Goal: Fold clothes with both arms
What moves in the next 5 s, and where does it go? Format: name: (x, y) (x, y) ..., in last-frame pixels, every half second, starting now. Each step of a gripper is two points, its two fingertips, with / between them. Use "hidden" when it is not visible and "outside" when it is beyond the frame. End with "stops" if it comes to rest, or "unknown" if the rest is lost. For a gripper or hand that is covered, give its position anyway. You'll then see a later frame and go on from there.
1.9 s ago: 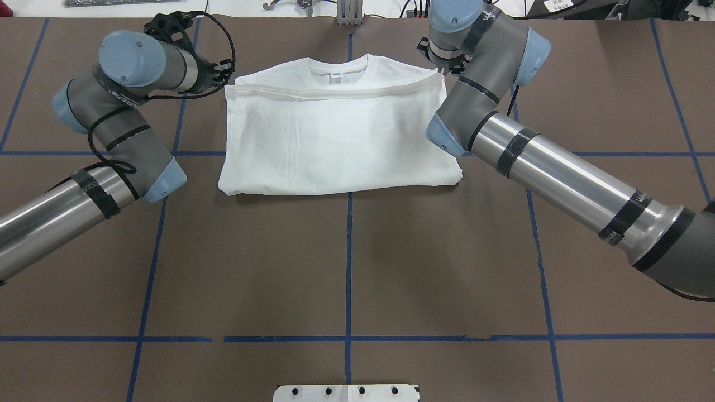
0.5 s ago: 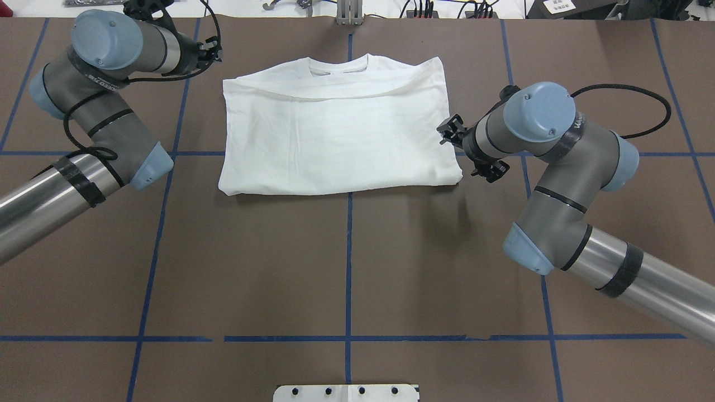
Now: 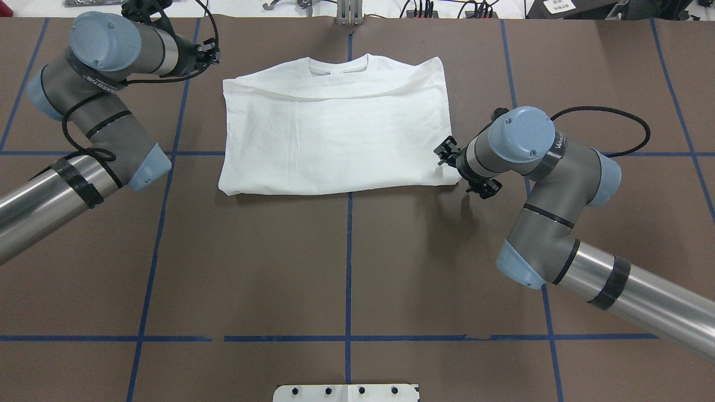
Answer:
white T-shirt: (338, 130) (338, 130) (343, 134) (398, 184) (434, 270) (437, 278) (437, 278) (437, 278) (437, 278) (408, 256) (365, 210)
robot's left gripper: (203, 66)/(217, 60) (201, 68)/(215, 62) (202, 69)/(215, 63) (225, 77)/(238, 70) (252, 120)/(265, 109) (279, 194)/(297, 176) (290, 261)/(314, 238) (292, 278)/(315, 258) (294, 260)/(308, 247) (280, 191)/(281, 191) (274, 100)/(275, 99)
robot's right gripper: (442, 163)/(468, 188) (444, 175)/(455, 185) (450, 183)/(451, 183) (495, 262)/(496, 263) (505, 401)/outside (510, 348)/(542, 375) (515, 156)/(547, 193) (502, 110)/(532, 143) (499, 105)/(530, 139) (500, 103)/(530, 137) (494, 108)/(525, 141)

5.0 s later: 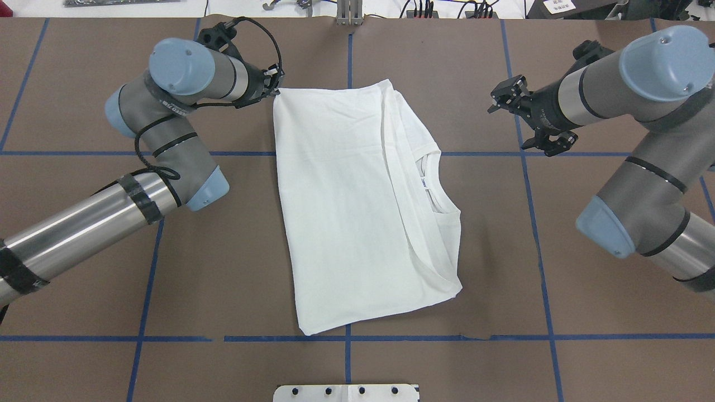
white T-shirt: (361, 205) (356, 195) stops
robot's left gripper: (275, 94)/(276, 94) (285, 68)/(287, 67) (270, 74)/(288, 62) (251, 84)/(270, 73) (242, 87)/(261, 77) (240, 88)/(258, 78) (241, 84)/(260, 73) (232, 87)/(251, 76) (231, 87)/(250, 77) stops
robot's right gripper: (491, 111)/(522, 144) (447, 152)/(481, 181) (405, 224)/(443, 246) (397, 264)/(441, 263) (404, 270)/(444, 253) (442, 259)/(480, 241) (474, 266)/(516, 254) (437, 261)/(481, 273) (417, 271)/(452, 300) (412, 274)/(444, 305) (404, 263)/(432, 296)

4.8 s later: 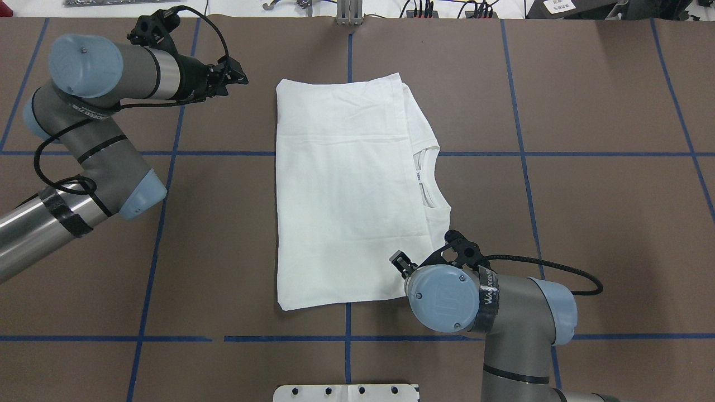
white T-shirt: (354, 191) (354, 191) (354, 191) (354, 191) (360, 205) (368, 219) (368, 219) (368, 220) (368, 220) (367, 216) (367, 201)
robot's left gripper: (227, 90)/(246, 80) (228, 91)/(246, 80) (228, 91)/(247, 80) (235, 96)/(254, 85) (251, 150)/(268, 136) (280, 256)/(298, 240) (280, 319)/(300, 302) (280, 337)/(300, 320) (288, 335)/(297, 327) (300, 329)/(300, 329) (306, 292)/(307, 292)
robot's right gripper: (405, 268)/(436, 300) (404, 263)/(431, 296) (407, 272)/(417, 285) (410, 278)/(411, 279) (418, 293)/(420, 295) (424, 310)/(425, 312) (422, 312)/(424, 313) (422, 312)/(423, 313) (421, 311)/(422, 313) (423, 312)/(424, 314) (430, 290)/(431, 292)

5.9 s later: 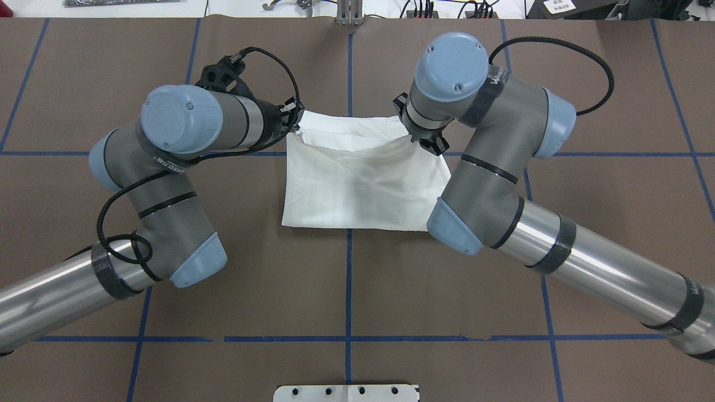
white T-shirt: (365, 174) (365, 164) stops
robot's left gripper: (294, 126)/(295, 126) (299, 103)/(299, 102) (292, 99)/(299, 95) (226, 94)/(261, 85) (99, 76)/(137, 86) outside outside outside outside outside outside
robot's right gripper: (414, 137)/(415, 138) (405, 108)/(406, 109) (407, 93)/(422, 106) (471, 72)/(508, 90) (579, 78)/(620, 87) (687, 86)/outside outside outside outside outside outside

